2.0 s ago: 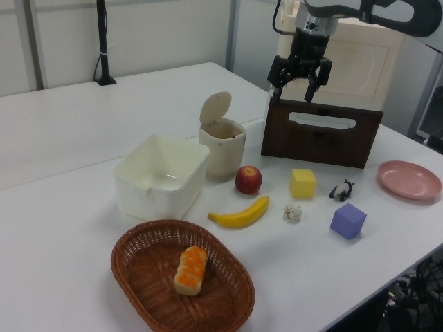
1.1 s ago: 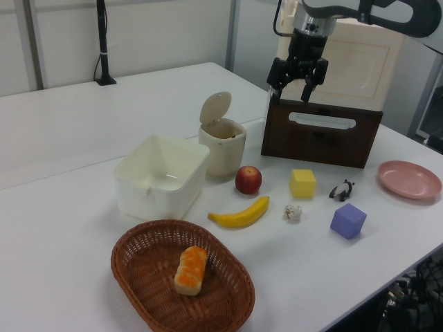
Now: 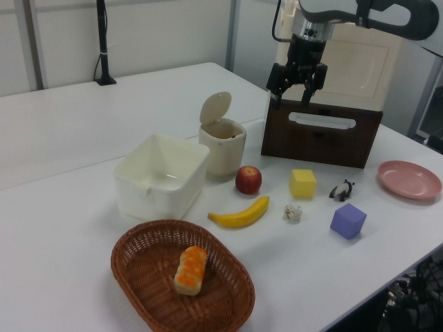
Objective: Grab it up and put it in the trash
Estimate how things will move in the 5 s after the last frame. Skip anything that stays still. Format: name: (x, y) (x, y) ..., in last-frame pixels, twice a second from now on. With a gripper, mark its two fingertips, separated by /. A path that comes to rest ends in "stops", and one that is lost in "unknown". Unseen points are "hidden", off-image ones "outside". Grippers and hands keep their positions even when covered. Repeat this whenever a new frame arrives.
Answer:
crumpled white paper ball: (293, 213) (293, 213) (293, 213) (293, 213) (293, 213) (293, 213) (293, 213) (293, 213) (293, 213) (294, 211) (291, 200)
gripper: (303, 106)/(275, 108) (303, 113)/(276, 116) (303, 136)/(276, 139) (306, 155)/(280, 162) (312, 167)/(286, 175) (318, 179)/(292, 188) (316, 197)/(290, 206) (315, 199)/(289, 208) (308, 204)/(284, 214) (298, 211)/(291, 214) (293, 202)/(288, 204)

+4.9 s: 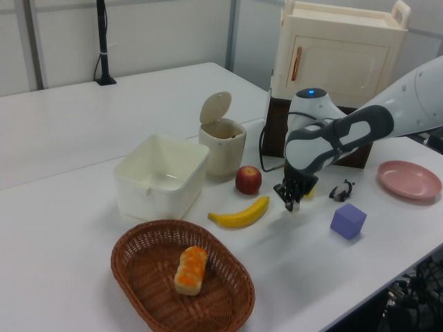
crumpled white paper ball: (293, 206) (279, 157) (260, 130) (240, 128) (232, 125) (229, 125) (227, 127) (225, 126) hidden hidden hidden
gripper: (295, 205)/(289, 207) (280, 156)/(276, 157) (262, 130)/(257, 131) (238, 129)/(233, 130) (233, 122)/(229, 123) (229, 125)/(225, 126) (228, 126)/(223, 127) (226, 124)/(221, 126) (237, 119)/(213, 127) (256, 111)/(230, 120) (298, 104)/(268, 112)

